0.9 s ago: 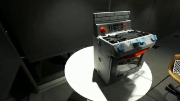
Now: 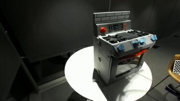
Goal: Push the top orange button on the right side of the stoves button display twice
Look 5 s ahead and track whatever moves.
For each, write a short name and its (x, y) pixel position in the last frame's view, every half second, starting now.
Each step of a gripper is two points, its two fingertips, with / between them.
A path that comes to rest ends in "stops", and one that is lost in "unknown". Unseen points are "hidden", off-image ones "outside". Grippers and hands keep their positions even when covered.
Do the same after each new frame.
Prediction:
black robot gripper: outside (163, 24)/(175, 23) (145, 20)/(159, 19) (138, 21)/(152, 20) (133, 22)/(147, 22) (129, 25)/(142, 25) (125, 25)/(138, 24) (125, 24)/(138, 24) (125, 25)/(137, 24) (126, 25)/(138, 24) (126, 25)/(139, 24)

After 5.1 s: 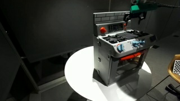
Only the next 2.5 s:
black robot gripper: (126, 25)/(139, 24) (126, 25)/(138, 24) (125, 25)/(138, 25) (129, 24)/(142, 23) (146, 21)/(162, 20) (160, 18)/(179, 17)

